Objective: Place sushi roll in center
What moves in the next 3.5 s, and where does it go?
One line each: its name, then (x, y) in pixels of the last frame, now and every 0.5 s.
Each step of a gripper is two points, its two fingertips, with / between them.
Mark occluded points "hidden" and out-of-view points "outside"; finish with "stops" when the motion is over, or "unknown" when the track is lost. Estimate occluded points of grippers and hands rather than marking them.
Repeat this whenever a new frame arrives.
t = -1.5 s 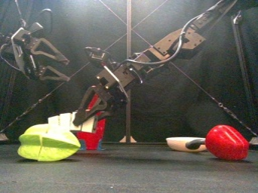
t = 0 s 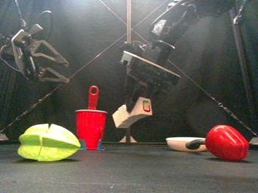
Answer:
white toy sushi roll: (133, 113) (141, 123) (148, 131) (150, 138) (151, 144) (147, 145) (149, 145) (150, 145)
right gripper: (129, 112)/(138, 112) (135, 122)/(147, 122) (140, 130)/(154, 131) (140, 137)/(156, 140) (137, 140)/(163, 146) (128, 141)/(159, 150) (135, 145)/(166, 154) (133, 138)/(163, 146)

